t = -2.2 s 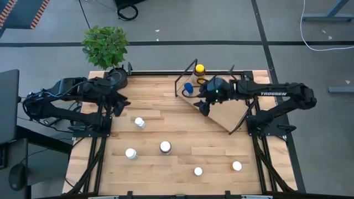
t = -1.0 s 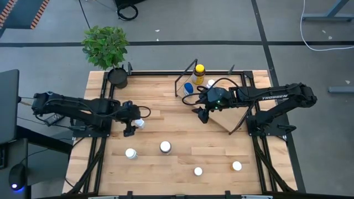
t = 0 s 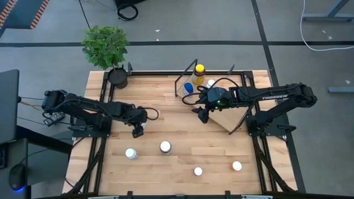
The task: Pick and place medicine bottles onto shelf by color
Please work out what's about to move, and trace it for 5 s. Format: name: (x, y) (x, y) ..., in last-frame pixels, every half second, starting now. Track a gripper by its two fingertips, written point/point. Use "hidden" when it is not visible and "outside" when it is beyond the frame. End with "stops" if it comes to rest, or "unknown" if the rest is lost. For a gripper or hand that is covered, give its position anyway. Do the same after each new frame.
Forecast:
white bottle with blue label: (141, 123) (150, 118) (158, 114) (165, 109) (172, 103) (176, 104) (180, 103) stops
robot's left gripper: (139, 119)/(143, 129) (140, 120)/(143, 127) (155, 114)/(158, 119) (162, 102)/(166, 107) (166, 100)/(170, 104) (171, 102)/(174, 106) stops
robot's right gripper: (192, 110)/(196, 103) (192, 110)/(196, 102) (190, 109)/(194, 102) (183, 111)/(185, 103) (179, 112)/(182, 101) (178, 111)/(181, 99) (177, 112)/(179, 100) (176, 110)/(179, 99) (176, 109)/(178, 99) stops

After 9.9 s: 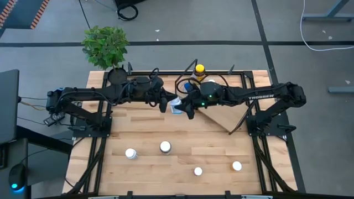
white bottle with blue label: (176, 105) (178, 107) (179, 109) (174, 81) (174, 87) (185, 91) (196, 95) (198, 97) stops
robot's left gripper: (178, 105)/(178, 105) (180, 107)/(180, 108) (182, 112)/(182, 112) (182, 127)/(182, 127) (178, 116)/(179, 117) (164, 96)/(164, 99) (158, 86)/(160, 91) (157, 83)/(160, 88) stops
robot's right gripper: (175, 102)/(177, 98) (176, 103)/(178, 99) (177, 103)/(179, 100) (172, 82)/(174, 79) (174, 87)/(175, 84) (183, 96)/(184, 91) (196, 98)/(196, 93) (197, 99)/(198, 94) (199, 98)/(201, 94) stops

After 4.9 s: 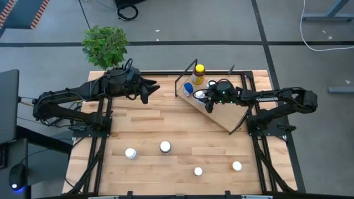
dark bottle with white cap: (166, 148) (166, 148) (166, 148) (166, 148) (166, 148) (166, 148) (166, 148) (166, 148) (170, 146) (175, 145) (184, 142)
robot's left gripper: (156, 82)/(160, 86) (156, 82)/(160, 86) (156, 82)/(160, 86) (156, 83)/(159, 87) (156, 83)/(159, 87) (157, 86)/(160, 91) (159, 100)/(160, 105) (155, 132)/(153, 141) (156, 149)/(154, 156) (171, 148)/(170, 153) (184, 127)/(185, 131)
robot's right gripper: (199, 99)/(202, 95) (199, 100)/(202, 94) (199, 102)/(203, 97) (202, 106)/(205, 100) (202, 114)/(205, 110) (198, 116)/(198, 111) (194, 122)/(193, 113) (194, 124)/(194, 116) (193, 124)/(194, 116) (193, 123)/(194, 116) (201, 133)/(200, 125)

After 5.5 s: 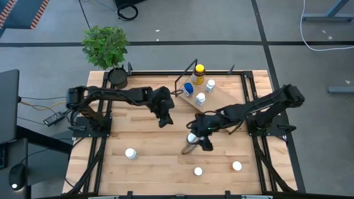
dark bottle with white cap: (192, 139) (192, 140) (191, 137) (190, 139) (190, 139) (191, 140) (190, 138) (206, 119) hidden hidden hidden
robot's left gripper: (173, 123)/(173, 124) (166, 115)/(166, 115) (165, 117)/(165, 117) stops
robot's right gripper: (193, 144)/(191, 132) (192, 147)/(190, 135) (190, 142)/(190, 130) (190, 143)/(190, 131) (188, 143)/(188, 131) (189, 145)/(189, 134) (187, 141)/(188, 132) (197, 120)/(202, 112) (221, 99)/(229, 95) (225, 96)/(233, 93) (222, 92)/(230, 90)

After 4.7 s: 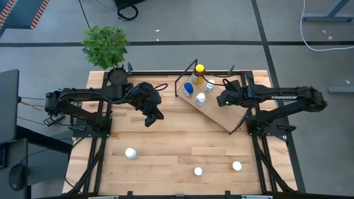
robot's left gripper: (163, 117)/(163, 119) (163, 117)/(163, 119) (163, 117)/(163, 119) (163, 117)/(163, 119) (163, 116)/(163, 119) (163, 116)/(163, 119) (163, 116)/(163, 119) (163, 117)/(163, 119) (163, 117)/(164, 119) (154, 127)/(154, 132) (151, 132)/(150, 142)
robot's right gripper: (224, 94)/(233, 92) (220, 92)/(228, 90) (221, 92)/(229, 90) (219, 90)/(229, 87) (223, 85)/(234, 82) (220, 97)/(230, 95) (217, 101)/(226, 99) (216, 99)/(226, 97) (212, 115)/(220, 111) (199, 126)/(204, 121) (187, 151)/(189, 141)

